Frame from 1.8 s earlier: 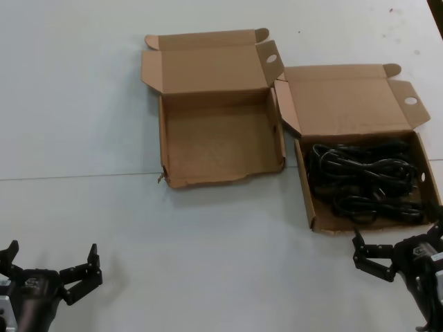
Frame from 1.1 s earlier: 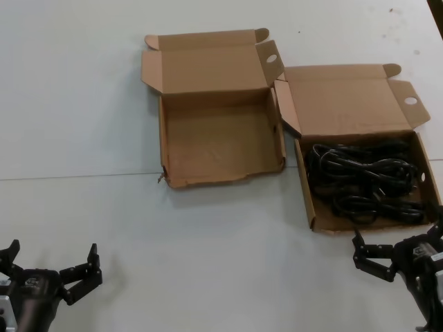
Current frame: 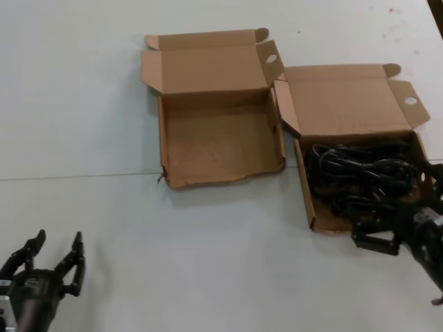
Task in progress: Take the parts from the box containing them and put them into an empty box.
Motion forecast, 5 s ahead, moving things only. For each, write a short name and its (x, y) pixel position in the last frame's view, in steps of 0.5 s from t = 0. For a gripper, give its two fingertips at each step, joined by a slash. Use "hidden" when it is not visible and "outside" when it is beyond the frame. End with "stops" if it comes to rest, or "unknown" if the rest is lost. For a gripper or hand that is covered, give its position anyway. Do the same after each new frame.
robot's left gripper: (55, 229)/(96, 229) (68, 226)/(85, 226) (74, 226)/(80, 226) stops
robot's right gripper: (351, 203)/(424, 164) (358, 185)/(424, 133) (339, 187)/(389, 123) (338, 230)/(339, 154) (350, 221)/(332, 152) (363, 211)/(356, 140) (357, 214)/(356, 148) (350, 199)/(351, 152) (343, 180)/(345, 155) (343, 165)/(344, 157) (348, 159)/(349, 154)

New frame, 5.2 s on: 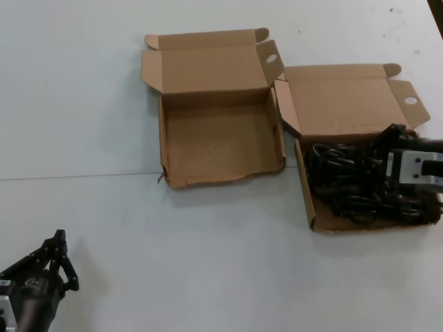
black bundled power cord: (363, 167) (363, 167) (363, 167) (362, 165) (360, 159) (358, 147) (327, 123) (252, 100) (229, 92) (202, 132) (192, 147)
robot's right gripper: (351, 156)/(352, 151) (355, 162)/(356, 154) (359, 174)/(360, 151) (356, 176)/(357, 151) (356, 167)/(356, 153) (358, 152)/(359, 141) (323, 122)/(323, 111) (253, 101)/(253, 90) (231, 97)/(234, 86) (236, 98)/(242, 79) (256, 104)/(267, 56)

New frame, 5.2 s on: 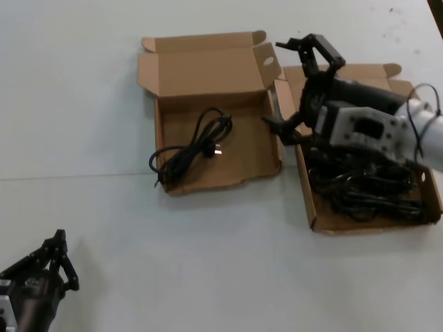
robot's left gripper: (74, 226)/(80, 226) (73, 226)/(80, 226) (68, 226)/(85, 226) (53, 230)/(98, 230) (41, 234)/(106, 234) (35, 237)/(110, 237) stops
robot's right gripper: (265, 111)/(279, 50) (274, 131)/(296, 56) (274, 143)/(308, 67) (282, 155)/(329, 88) (299, 171)/(358, 116) (324, 193)/(391, 151) (353, 221)/(425, 194) (358, 227)/(431, 203) stops

